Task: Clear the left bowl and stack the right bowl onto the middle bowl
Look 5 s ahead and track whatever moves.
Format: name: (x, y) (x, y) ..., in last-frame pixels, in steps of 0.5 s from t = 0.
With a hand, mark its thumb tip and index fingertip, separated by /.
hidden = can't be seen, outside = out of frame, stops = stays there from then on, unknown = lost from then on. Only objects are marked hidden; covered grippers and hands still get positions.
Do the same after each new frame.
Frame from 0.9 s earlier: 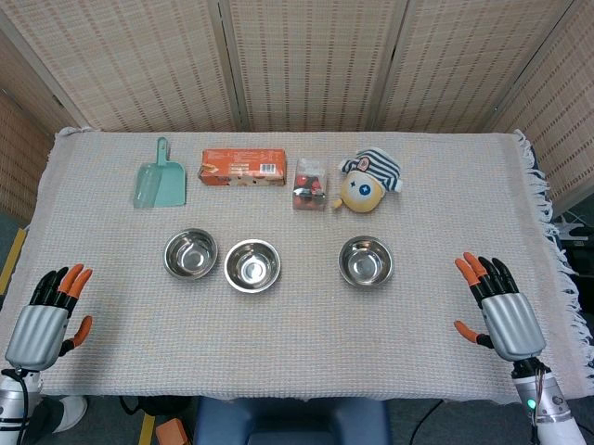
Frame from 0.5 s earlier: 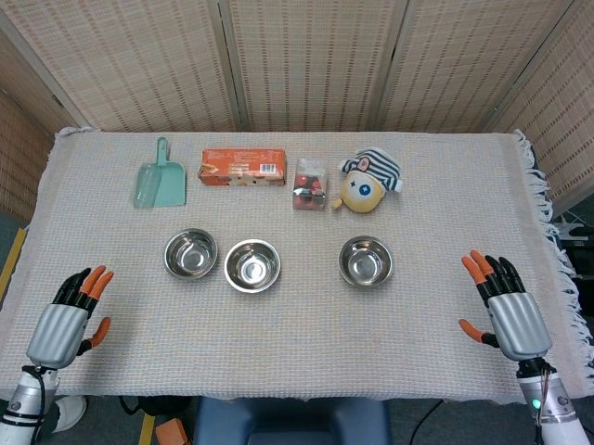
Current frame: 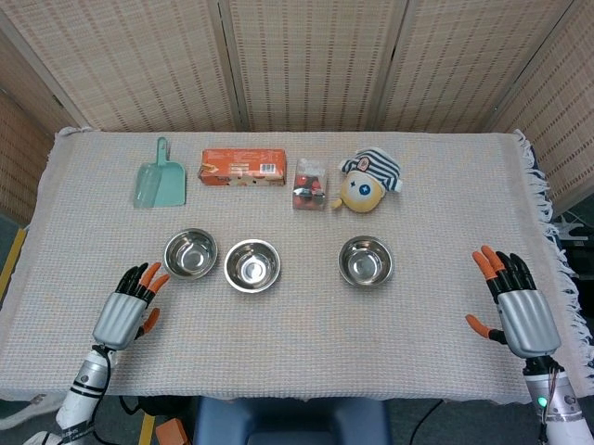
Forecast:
small steel bowl: (190, 254) (190, 254) (196, 252) (220, 244) (256, 259) stops
small steel bowl: (366, 261) (366, 261) (366, 261) (366, 261) (366, 261) (366, 261) (365, 261) (361, 260) (344, 254) (295, 250) (260, 253)
left robot hand: (157, 310)/(168, 276) (178, 288)/(187, 264) (186, 279)/(190, 263) (208, 273)/(212, 257) (236, 284)/(247, 265) (207, 294)/(223, 260) (126, 306)/(132, 264) (100, 302)/(101, 259) (97, 302)/(98, 258) (89, 301)/(89, 255) (84, 300)/(83, 254)
right robot hand: (468, 317)/(473, 253) (471, 313)/(479, 249) (474, 311)/(483, 248) (475, 311)/(484, 248) (478, 312)/(489, 246) (460, 314)/(464, 251) (406, 312)/(394, 261) (368, 293)/(359, 267) (350, 286)/(341, 262) (302, 282)/(293, 258) (270, 281)/(259, 258)

